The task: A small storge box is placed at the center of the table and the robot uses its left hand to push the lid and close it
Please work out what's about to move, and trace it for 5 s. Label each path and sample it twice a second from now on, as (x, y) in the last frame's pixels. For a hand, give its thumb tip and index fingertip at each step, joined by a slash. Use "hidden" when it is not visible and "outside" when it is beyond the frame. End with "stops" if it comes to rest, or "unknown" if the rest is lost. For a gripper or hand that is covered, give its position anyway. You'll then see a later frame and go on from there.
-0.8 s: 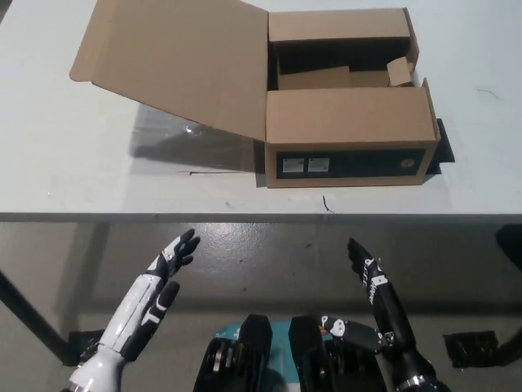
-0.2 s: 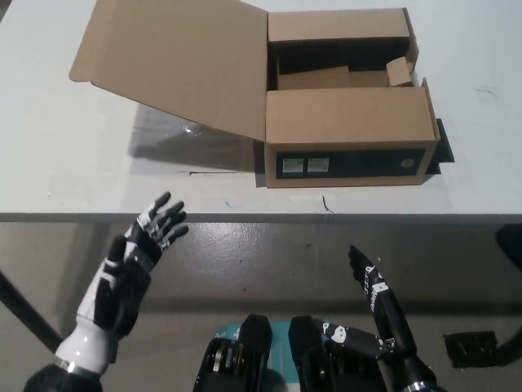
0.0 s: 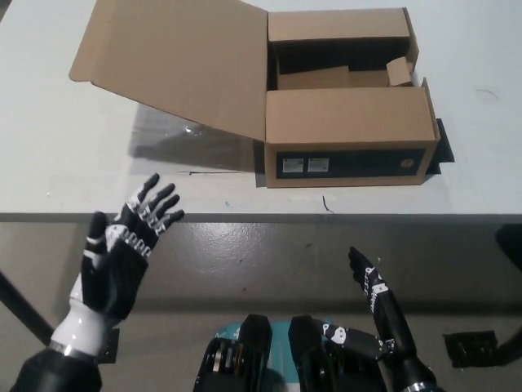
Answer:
brown cardboard box lid: (179, 59) (179, 59) (179, 59) (179, 59) (195, 48) (263, 37) (330, 51) (357, 65) (357, 63) (361, 65) (360, 65)
left robot hand: (99, 214)/(157, 176) (54, 166)/(128, 144) (47, 128)/(129, 110) (70, 97)/(145, 96) (96, 53)/(166, 62) (166, 13)/(235, 17) (259, 51)/(307, 58) (300, 114)/(331, 123) (269, 177)/(310, 165) (207, 275)/(259, 234) (162, 299)/(197, 255)
right robot hand: (311, 323)/(352, 248) (311, 324)/(352, 252) (311, 323)/(352, 250) (310, 321)/(349, 248) (309, 322)/(347, 248) (308, 325)/(345, 250) (307, 327)/(344, 252) (306, 328)/(343, 253) (304, 329)/(341, 253) (304, 329)/(340, 253) (306, 326)/(344, 248)

